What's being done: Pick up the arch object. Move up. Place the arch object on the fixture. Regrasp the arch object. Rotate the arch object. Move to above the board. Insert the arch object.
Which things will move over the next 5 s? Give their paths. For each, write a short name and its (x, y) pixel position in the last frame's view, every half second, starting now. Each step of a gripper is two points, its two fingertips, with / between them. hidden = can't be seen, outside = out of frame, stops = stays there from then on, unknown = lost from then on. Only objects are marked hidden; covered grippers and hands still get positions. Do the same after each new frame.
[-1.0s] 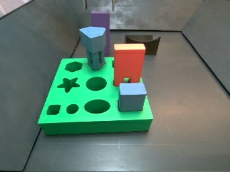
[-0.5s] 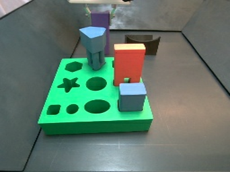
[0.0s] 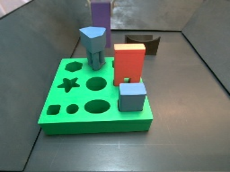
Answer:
purple arch block: (101, 25) (102, 9) (101, 0) (103, 0) (108, 0) (113, 0) (118, 7) (122, 16) (126, 24) (129, 33) (129, 37)
gripper: (108, 16)/(97, 16) outside outside outside outside outside outside outside (135, 12)/(119, 13) (137, 28)/(123, 28) (135, 27)/(121, 27)

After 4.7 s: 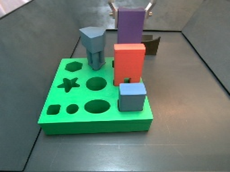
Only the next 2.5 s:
purple arch block: (130, 37) (129, 37) (128, 36) (127, 36) (127, 47) (128, 55)
gripper: (138, 28)/(124, 28) (135, 27)/(121, 27) (135, 27)/(121, 27) (134, 27)/(120, 27) (132, 38)/(119, 37) (135, 49)/(121, 49)

